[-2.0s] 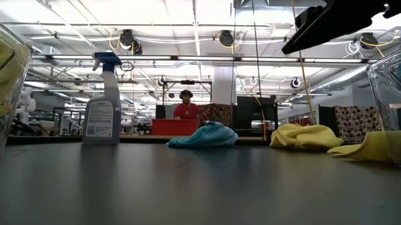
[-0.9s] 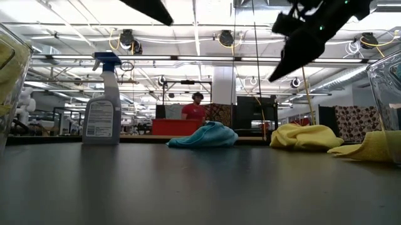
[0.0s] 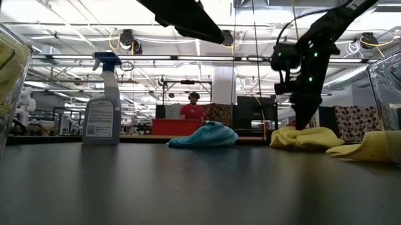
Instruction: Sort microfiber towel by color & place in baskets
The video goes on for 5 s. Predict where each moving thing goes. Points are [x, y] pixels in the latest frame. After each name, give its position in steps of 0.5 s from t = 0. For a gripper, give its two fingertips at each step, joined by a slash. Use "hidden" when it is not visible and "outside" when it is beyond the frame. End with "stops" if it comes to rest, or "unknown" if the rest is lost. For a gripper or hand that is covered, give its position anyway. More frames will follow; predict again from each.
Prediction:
crumpled yellow towel: [305, 139] [306, 140] [300, 131] [290, 100] [291, 81] [289, 116] [297, 141] [297, 141] [297, 141] [298, 139] [299, 136]
robot's left gripper: [225, 35]/[221, 28] [226, 39]/[223, 31] [232, 24]/[231, 16] [245, 5]/outside [248, 0]/outside outside [249, 6]/outside [247, 21]/[250, 12] stops
robot's right gripper: [297, 132]/[299, 128] [303, 150]/[305, 149] [299, 134]/[299, 135] [296, 83]/[295, 83] [301, 57]/[301, 58] [296, 67]/[294, 70] [298, 89]/[294, 92] [318, 134]/[308, 135] [305, 133]/[300, 133] [302, 124]/[296, 123] [305, 134]/[296, 132]

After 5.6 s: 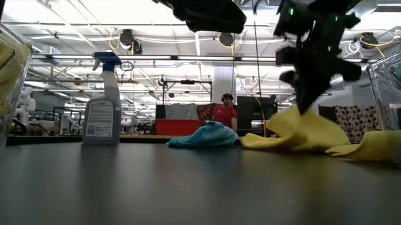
crumpled yellow towel: [301, 133] [290, 107] [279, 82] [282, 56] [302, 51] [281, 45] [235, 23] [145, 12] [3, 22] [2, 29] [1, 48]
robot's left gripper: [244, 25]/[247, 16] [260, 30]/[269, 22] [249, 33]/[272, 23] [258, 42]/[279, 27] [272, 38]/[283, 25] [274, 30]/[274, 29] outside outside outside outside outside
robot's right gripper: [299, 115]/[299, 115] [269, 7]/[269, 7] outside outside outside outside outside outside/[270, 10] outside/[275, 9] outside/[279, 1] outside

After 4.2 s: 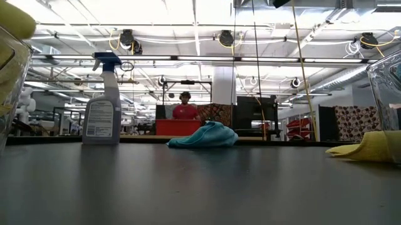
crumpled yellow towel: [3, 20] [1, 34] [1, 56] [1, 60] [1, 64] stops
robot's right gripper: outside/[277, 6] outside outside outside outside outside outside outside outside outside outside/[307, 15]

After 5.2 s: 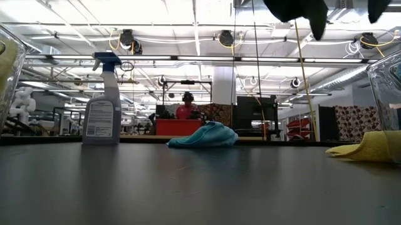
blue towel: [206, 136] [206, 136] [206, 136] [206, 136] [205, 136] [211, 130] [239, 103] [267, 76] [287, 53] [293, 38] [317, 23]
robot's left gripper: outside [165, 22]/[164, 23] [203, 54]/[207, 53] [215, 98]/[222, 98] [211, 131]/[221, 131] [218, 135]/[218, 135] [242, 91]/[242, 91] [264, 41]/[265, 41] [286, 4]/[286, 4] outside outside
robot's right gripper: [371, 19]/[320, 37] [380, 17]/[334, 33] outside/[348, 11] [387, 33]/[351, 45] [381, 28]/[345, 42] [379, 25]/[344, 41] [355, 32]/[330, 43] [310, 37]/[302, 35] [306, 25]/[292, 27] [303, 7]/[288, 16] [309, 4]/[307, 5]

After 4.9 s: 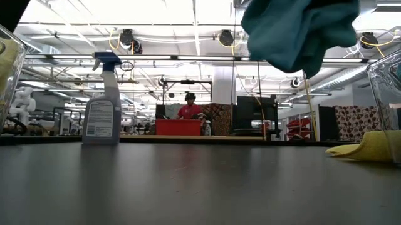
blue towel: [298, 26] [373, 11] hidden hidden hidden hidden [399, 83] [399, 83] [391, 85] [381, 86] [376, 88]
folded yellow towel: [373, 148] [373, 148] [373, 148] [373, 148] [371, 148] [371, 148] [370, 148] [370, 148] [366, 148] [360, 148] [358, 148]
clear basket with blue towels: [396, 105] [396, 105] [396, 105] [393, 105] [388, 104] [386, 103] [385, 103] [385, 103] [380, 101] [373, 99] [370, 99]
robot's left gripper: outside outside [270, 23]/[268, 10] [278, 50]/[280, 42] [282, 48]/[285, 40] [282, 49]/[285, 41] [282, 49]/[285, 41] [282, 49]/[285, 41] outside outside outside
robot's right gripper: [301, 9]/[299, 10] outside outside outside outside outside outside outside outside outside outside

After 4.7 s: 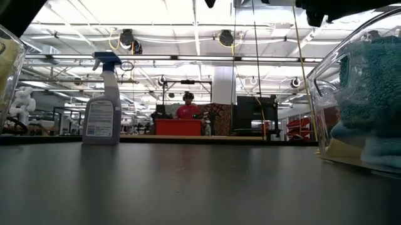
folded yellow towel: [358, 148] [358, 148] [358, 148] [358, 148] [358, 148] [358, 148] [358, 148] [356, 148] [345, 136] [311, 78] [299, 37]
robot's left gripper: outside outside outside outside outside outside outside outside [323, 3]/outside outside outside
robot's right gripper: outside outside outside outside [391, 46]/[369, 50] [390, 96]/[386, 98] [397, 128]/[399, 129] outside [369, 146]/[369, 146] [315, 79]/[315, 79] outside

